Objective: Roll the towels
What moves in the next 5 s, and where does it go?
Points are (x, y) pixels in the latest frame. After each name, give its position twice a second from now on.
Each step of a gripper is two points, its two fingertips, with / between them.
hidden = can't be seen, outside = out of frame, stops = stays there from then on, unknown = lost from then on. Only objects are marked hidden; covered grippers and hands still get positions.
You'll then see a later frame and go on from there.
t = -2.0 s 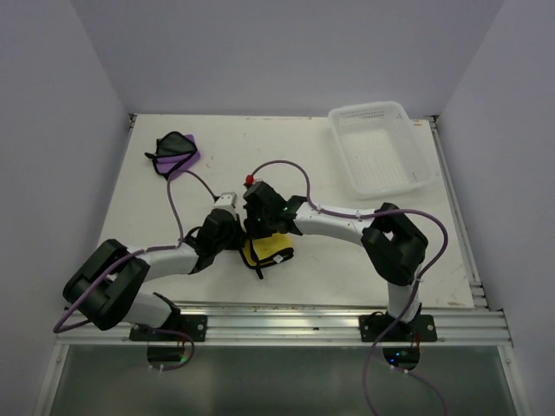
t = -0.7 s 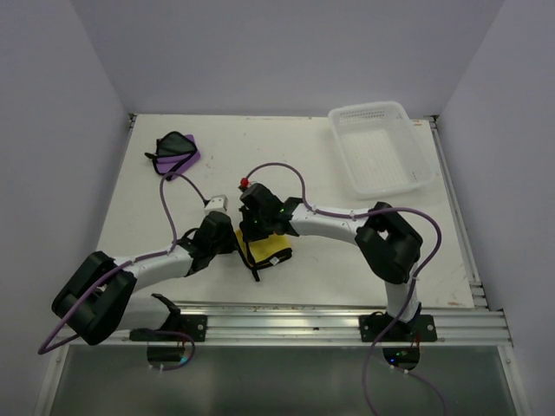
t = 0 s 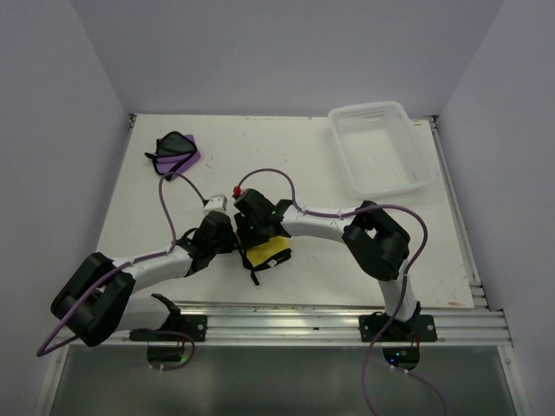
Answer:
robot's left gripper: (233, 239)/(233, 239) (231, 238)/(231, 238) (225, 227)/(225, 227) (245, 219)/(245, 219) (249, 232)/(249, 232) (242, 242)/(242, 242) (241, 241)/(241, 241) (240, 239)/(240, 239) (244, 230)/(244, 230) stops
robot's right gripper: (243, 246)/(249, 244) (238, 248)/(252, 243) (254, 233)/(254, 233) (267, 234)/(267, 234) (270, 237)/(270, 237) (272, 239)/(272, 239) (279, 242)/(279, 242) (285, 253)/(285, 253) (280, 263)/(281, 263) (270, 227)/(270, 227) (277, 230)/(277, 230)

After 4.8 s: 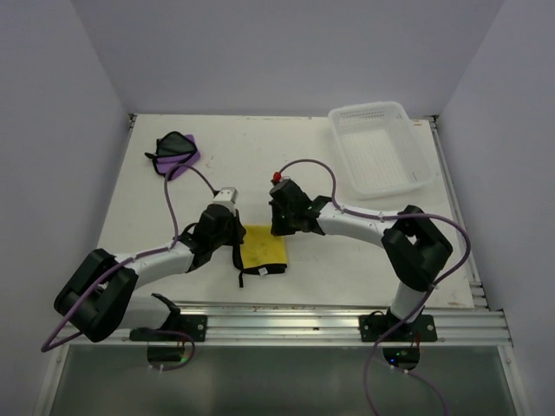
robot's left gripper: (245, 230)/(245, 230) (241, 233)/(241, 233) (240, 233)/(240, 233) (240, 233)/(240, 233) (239, 233)/(239, 233) (240, 230)/(240, 230) (241, 227)/(241, 227) (246, 223)/(246, 223) (248, 249)/(248, 249) stops
robot's right gripper: (273, 231)/(273, 231) (277, 232)/(277, 232) (275, 225)/(277, 225) (280, 225)/(280, 225) (286, 241)/(286, 241) (281, 239)/(281, 239) (280, 252)/(280, 252) (275, 244)/(280, 243) (282, 244)/(291, 244) (284, 252)/(293, 253) (280, 255)/(290, 256)

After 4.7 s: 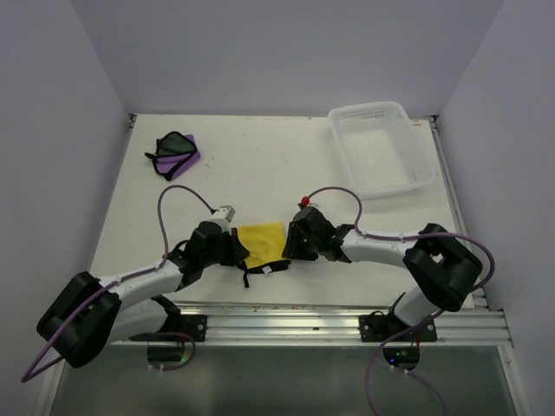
yellow towel with black trim: (262, 248) (261, 248) (261, 248) (260, 249) (266, 249) (272, 250) (283, 246) (282, 244) (276, 246) (270, 249) (269, 249)
robot's left gripper: (249, 253)/(249, 253) (248, 252)/(248, 252) (248, 252)/(248, 252) (247, 251)/(247, 251) (248, 248)/(248, 248) (251, 250)/(251, 250) (252, 249)/(252, 249) (253, 247)/(253, 247) (258, 245)/(258, 245) (260, 248)/(260, 248) (275, 258)/(275, 258)
robot's right gripper: (283, 254)/(293, 255) (279, 256)/(289, 257) (283, 259)/(290, 260) (284, 263)/(284, 263) (292, 255)/(292, 255) (299, 259)/(299, 259) (308, 249)/(308, 249) (307, 249)/(307, 249) (300, 253)/(300, 253) (290, 258)/(290, 258) (287, 262)/(287, 262)

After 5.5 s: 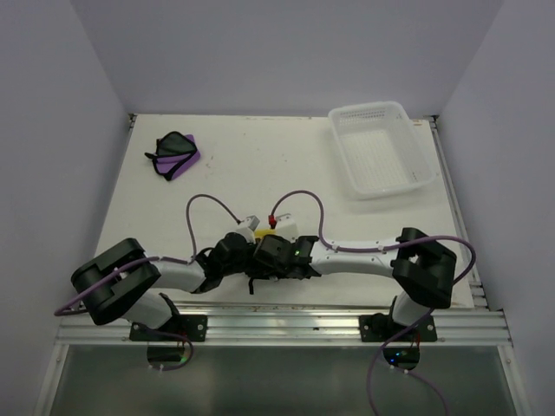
robot's left gripper: (279, 266)/(279, 266) (278, 265)/(278, 265) (279, 268)/(279, 268) (278, 267)/(278, 267) (277, 268)/(277, 268) (276, 268)/(276, 268) (272, 263)/(272, 263) (268, 266)/(268, 266) (270, 265)/(270, 265) (265, 263)/(265, 263) (258, 263)/(258, 263)
robot's right gripper: (291, 265)/(291, 265) (287, 268)/(287, 268) (285, 266)/(285, 266) (287, 263)/(287, 263) (279, 264)/(279, 264) (276, 267)/(276, 267) (275, 268)/(275, 268) (274, 269)/(274, 269) (273, 269)/(273, 269) (267, 270)/(269, 269) (259, 270)/(269, 269)

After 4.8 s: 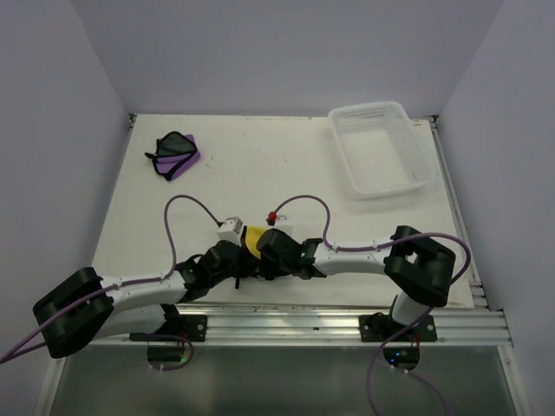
robot's left gripper: (260, 261)/(260, 261) (254, 265)/(254, 265) (251, 262)/(251, 262) (256, 258)/(256, 258) (256, 265)/(256, 265) (259, 275)/(259, 275) (263, 270)/(263, 270) (265, 267)/(265, 267) (263, 267)/(263, 267) stops
robot's right gripper: (261, 270)/(269, 269) (256, 268)/(268, 268) (254, 265)/(268, 267) (255, 264)/(268, 268) (252, 262)/(267, 269) (250, 261)/(265, 268) (248, 260)/(263, 267) (248, 259)/(263, 267) (249, 258)/(264, 265) (265, 254)/(282, 262) (280, 219)/(303, 215)

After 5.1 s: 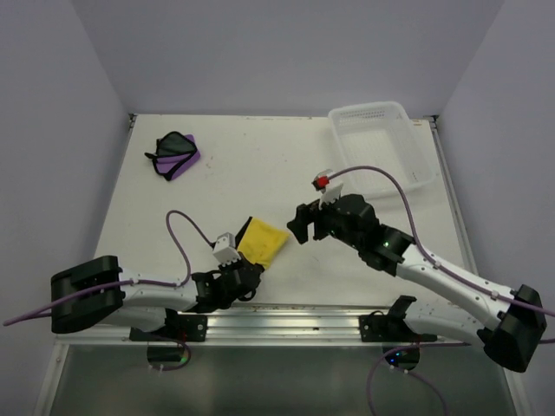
yellow towel with black trim: (258, 246) (258, 246) (258, 246) (257, 246) (257, 246) (259, 247) (267, 253) (273, 264) (271, 270) (269, 268) (269, 266)
robot's left gripper: (259, 268)/(259, 268) (260, 273)/(260, 273) (259, 278)/(259, 278) (258, 278)/(258, 278) (259, 279)/(259, 279) (259, 279)/(259, 279) (252, 281)/(252, 281) (248, 278)/(248, 278) (241, 277)/(241, 277) (240, 275)/(240, 275) (243, 272)/(243, 272)
robot's right gripper: (288, 225)/(310, 212) (299, 258)/(303, 235) (284, 254)/(282, 234) (290, 267)/(286, 248) (283, 263)/(279, 244) (278, 257)/(277, 250) (283, 267)/(283, 263) (280, 287)/(281, 283) (272, 294)/(272, 293) (266, 284)/(266, 283) (260, 286)/(260, 285)

